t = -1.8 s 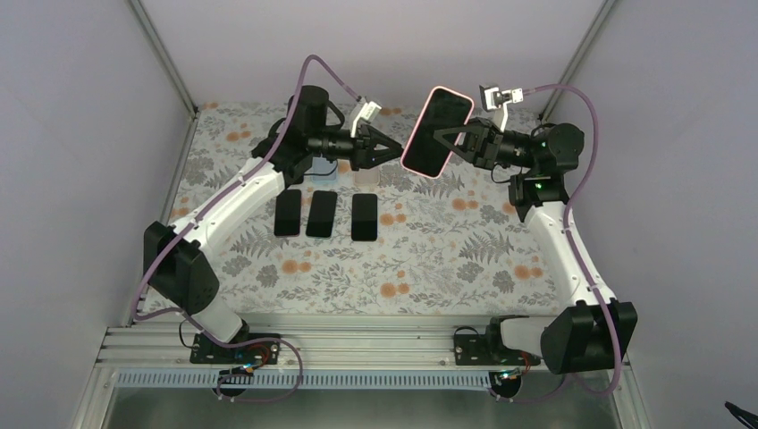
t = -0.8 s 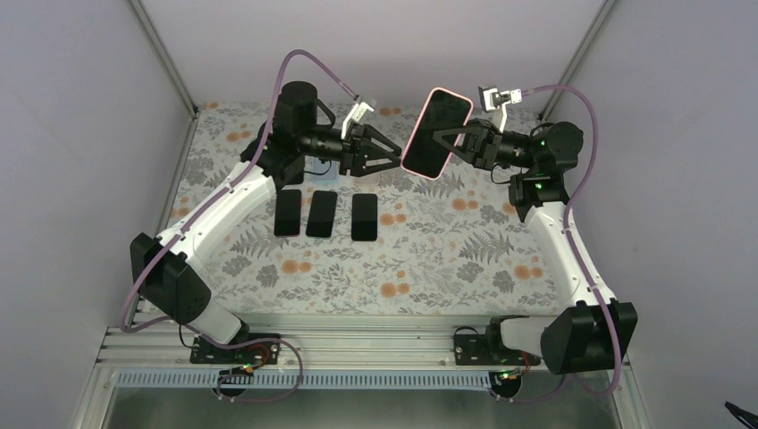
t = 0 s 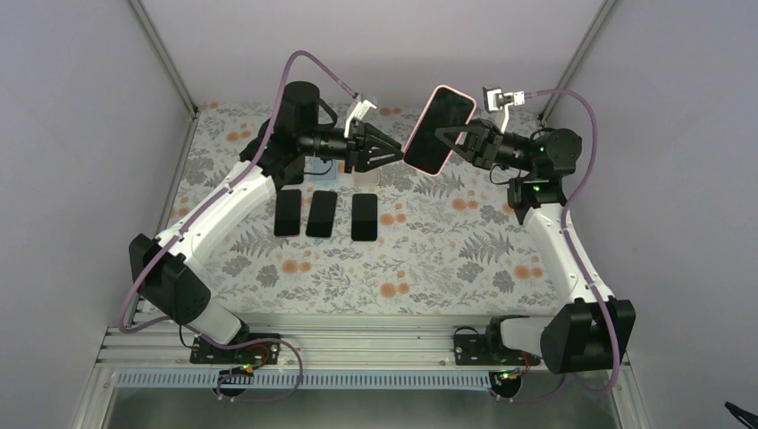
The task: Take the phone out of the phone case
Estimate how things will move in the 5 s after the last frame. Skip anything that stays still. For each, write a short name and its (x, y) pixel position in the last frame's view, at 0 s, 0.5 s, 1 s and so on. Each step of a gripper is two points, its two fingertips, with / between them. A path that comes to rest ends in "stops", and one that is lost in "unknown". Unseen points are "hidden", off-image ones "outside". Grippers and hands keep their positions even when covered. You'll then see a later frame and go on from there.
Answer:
black-screened pink phone: (439, 130) (437, 136) (427, 140) (420, 135) (416, 127) (415, 128) (416, 130) (417, 132) (417, 134) (409, 142) (403, 150)
pink phone case: (439, 130) (437, 136) (427, 140) (420, 135) (416, 127) (415, 128) (416, 130) (417, 132) (417, 134) (409, 142) (403, 150)
robot's right gripper: (435, 133)/(434, 131) (434, 138)/(434, 137) (422, 144)/(421, 142) (415, 140)/(415, 137) (422, 137)/(422, 135) (429, 130)/(429, 129) (433, 126)/(433, 126) (432, 126)/(432, 126) (431, 129)/(431, 128) (422, 140)/(422, 140) (415, 158)/(415, 158)

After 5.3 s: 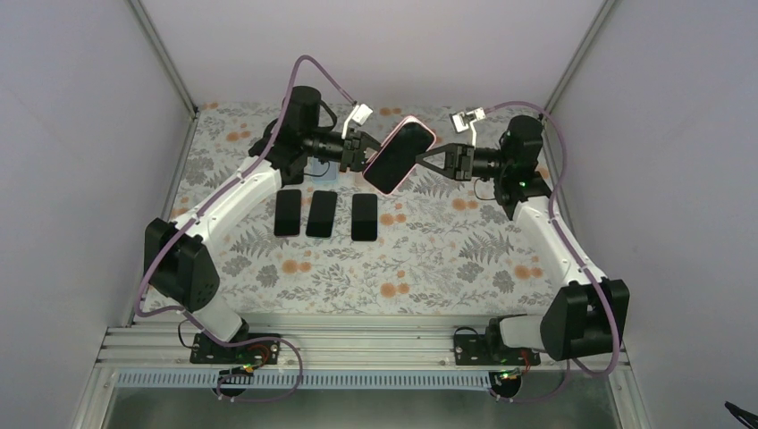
black-screened pink phone: (399, 155) (401, 147) (389, 131) (381, 133) (378, 135) (378, 135) (378, 134) (380, 132) (387, 129) (400, 127) (422, 121)
pink phone case: (399, 155) (400, 147) (387, 131) (378, 134) stops
robot's left gripper: (396, 159)/(397, 161) (397, 153)/(398, 153) (385, 136)/(387, 135) (377, 140)/(379, 139) (376, 142)/(378, 140) (376, 143)/(378, 141) (376, 142)/(377, 140) (375, 139)/(377, 137) (373, 146)/(375, 144) (373, 145)/(375, 144) (378, 136)/(380, 134)
robot's right gripper: (414, 160)/(413, 160) (412, 139)/(415, 137) (415, 119)/(437, 112) (385, 137)/(410, 116) (366, 155)/(388, 132) (370, 153)/(390, 132) (372, 150)/(384, 136) (377, 144)/(380, 141) (396, 133)/(397, 132) (411, 132)/(412, 130) (434, 125)/(436, 124)

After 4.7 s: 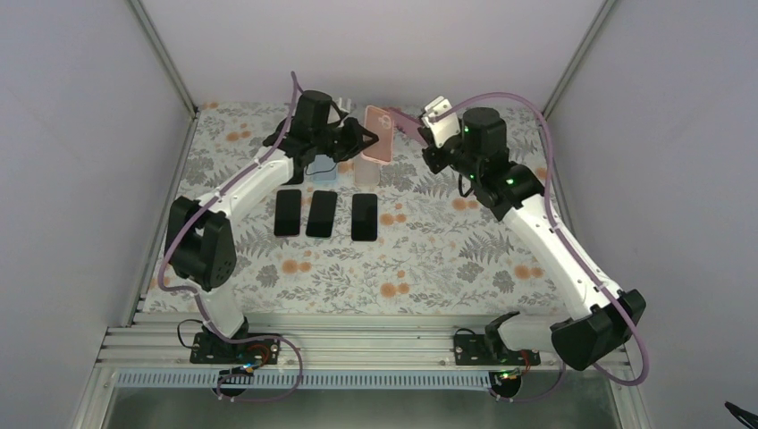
black-screened pink phone: (409, 127) (434, 116) (449, 111) (450, 111) (450, 111) (449, 113) (450, 118) (457, 120) (449, 129) (441, 145) (438, 145)
pink phone case: (378, 135) (380, 136) (405, 146) (408, 155) (410, 164) stops
robot's left gripper: (375, 141)/(377, 139) (378, 141)/(380, 140) (402, 151)/(405, 150) (406, 156)/(409, 155) (406, 164)/(415, 160) (396, 166)/(413, 160) (388, 155)/(419, 146) (363, 119)/(393, 110) (379, 119)/(396, 108) (391, 130)/(398, 120) (408, 139)/(413, 131)
robot's right gripper: (421, 129)/(423, 128) (447, 119)/(449, 118) (461, 113)/(463, 112) (463, 113)/(465, 112) (463, 113)/(465, 112) (462, 113)/(464, 112) (462, 119)/(464, 118) (467, 126)/(469, 124) (455, 142)/(456, 140) (444, 167)/(445, 165) (441, 167)/(441, 166)

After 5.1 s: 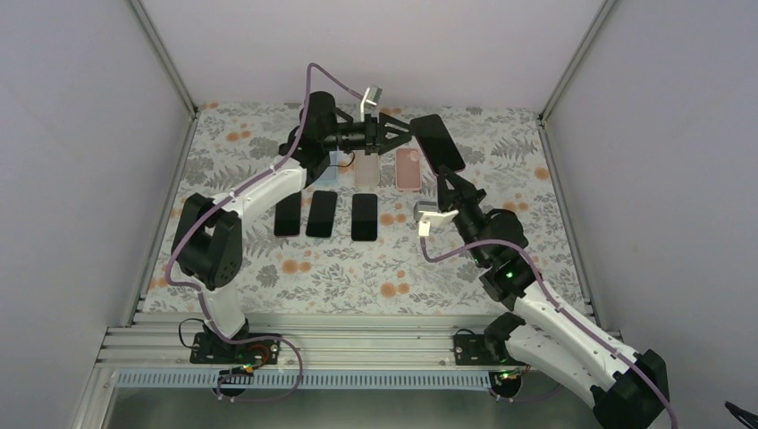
black-screened pink phone: (437, 145) (435, 145) (433, 149) (429, 152) (409, 154) (405, 187) (406, 211) (408, 214) stops
robot's left gripper: (411, 138)/(415, 131) (416, 142)/(419, 136) (418, 140)/(420, 136) (417, 141)/(417, 140) (396, 141)/(397, 140) (394, 181)/(395, 180) (400, 202)/(401, 202) (403, 204)/(405, 203) (398, 204)/(404, 202) (394, 202)/(406, 199) (395, 180)/(415, 178)
robot's right gripper: (439, 169)/(440, 168) (438, 169)/(439, 168) (435, 173)/(435, 172) (431, 183)/(437, 171) (430, 197)/(440, 173) (424, 198)/(440, 165) (421, 195)/(443, 159) (421, 194)/(444, 158) (421, 194)/(444, 158) (419, 193)/(443, 156) (422, 169)/(454, 133)

